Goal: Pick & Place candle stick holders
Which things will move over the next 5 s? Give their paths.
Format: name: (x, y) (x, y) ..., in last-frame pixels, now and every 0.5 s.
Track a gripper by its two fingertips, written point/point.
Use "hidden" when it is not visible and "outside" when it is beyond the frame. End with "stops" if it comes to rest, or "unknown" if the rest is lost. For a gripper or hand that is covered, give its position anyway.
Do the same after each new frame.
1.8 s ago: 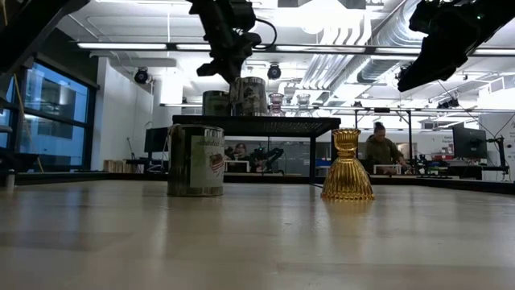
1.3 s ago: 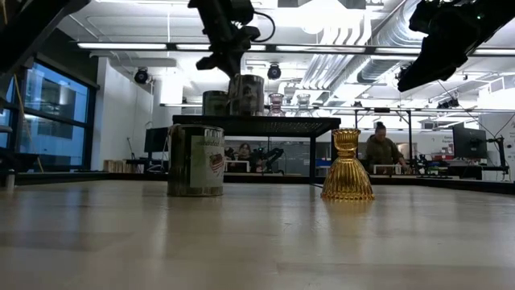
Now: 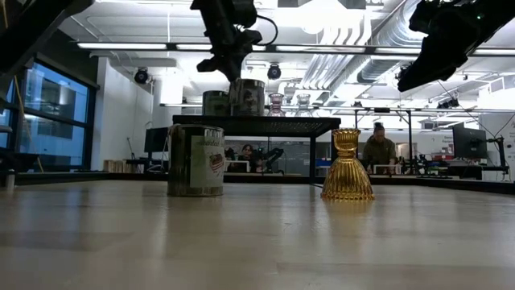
robot's left gripper: (239, 87)/(239, 87) (238, 88)/(238, 88) (238, 88)/(238, 88) (236, 89)/(236, 89) (236, 89)/(236, 89) (235, 89)/(237, 88) (233, 85)/(238, 82) (224, 60)/(228, 58) (226, 45)/(229, 42) (227, 34)/(229, 30) (206, 45)/(207, 40)
robot's right gripper: (398, 87)/(398, 90) (398, 87)/(398, 90) (398, 86)/(398, 90) (398, 86)/(398, 90) (398, 86)/(398, 90) (399, 86)/(398, 90) (399, 86)/(398, 90) (399, 82)/(398, 87) (376, 66)/(376, 72) (364, 65)/(365, 76) (356, 93)/(356, 103)

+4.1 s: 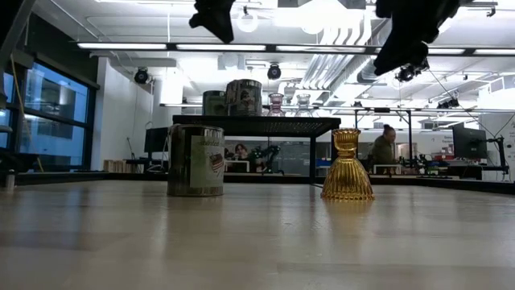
amber ribbed glass candlestick holder: (347, 166) (347, 166) (347, 166) (347, 166) (347, 166) (347, 166) (347, 166) (350, 166) (349, 154) (338, 103) (319, 73)
robot's left gripper: (227, 44)/(230, 41) (228, 33)/(230, 28) (196, 44)/(197, 39) (161, 47)/(161, 41) (158, 50)/(158, 44) stops
robot's right gripper: (375, 66)/(375, 73) (361, 72)/(362, 83) (356, 100)/(356, 109) (343, 125)/(345, 131) (341, 125)/(345, 132) (350, 130)/(355, 137) (347, 138)/(353, 144) (346, 145)/(350, 149) (350, 144)/(351, 145) (345, 98)/(346, 100) (319, 39)/(320, 41)

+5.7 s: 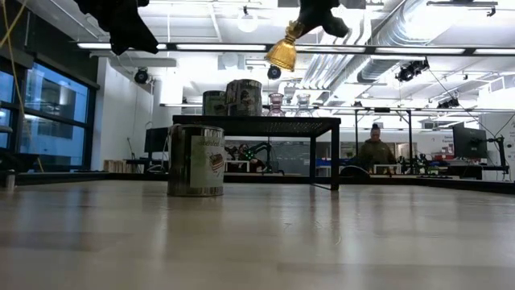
amber ribbed glass candlestick holder: (286, 48) (279, 67) (272, 70) (287, 85) (279, 93) (278, 96) (279, 97) stops
robot's right gripper: (294, 35)/(295, 36) (286, 54)/(287, 55) (286, 64)/(287, 65) (293, 72)/(294, 72) (284, 78)/(285, 79) (283, 84)/(284, 84) (285, 85)/(286, 86) stops

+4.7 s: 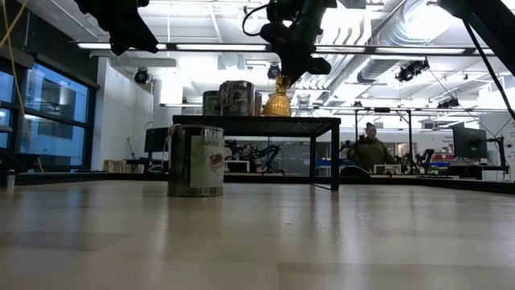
robot's right gripper: (284, 86)/(286, 87) (284, 86)/(288, 88) (280, 85)/(284, 88) (275, 83)/(278, 85) (287, 59)/(287, 59) (297, 70)/(297, 70) (291, 65)/(291, 65) (288, 93)/(288, 94) (283, 106)/(283, 106) stops

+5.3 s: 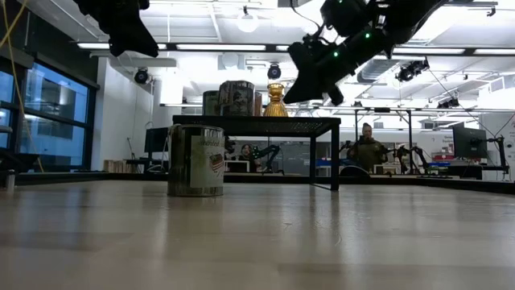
metal can with worn label: (237, 99) (237, 99) (237, 99) (237, 99) (240, 99) (242, 99) (246, 99) stops
robot's left gripper: (158, 53)/(158, 48) (185, 65)/(186, 61) (210, 100)/(212, 97) (214, 106)/(217, 105) (222, 97)/(225, 95) (226, 105)/(229, 102) (230, 99)/(232, 97) (221, 91)/(223, 88) (198, 68)/(201, 64) (188, 62)/(191, 58) (185, 63)/(187, 60)
robot's right gripper: (283, 102)/(283, 102) (305, 70)/(305, 70) (331, 52)/(331, 52) (339, 51)/(339, 51) (339, 50)/(339, 50) (339, 50)/(339, 50) (340, 51)/(340, 51) (342, 54)/(342, 54) (352, 47)/(352, 47) (390, 44)/(390, 48) (449, 33)/(448, 39)

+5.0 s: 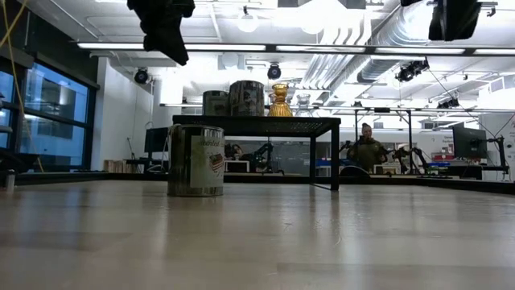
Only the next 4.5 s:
robot's right gripper: (449, 33)/(448, 39) outside outside outside outside outside outside outside outside outside

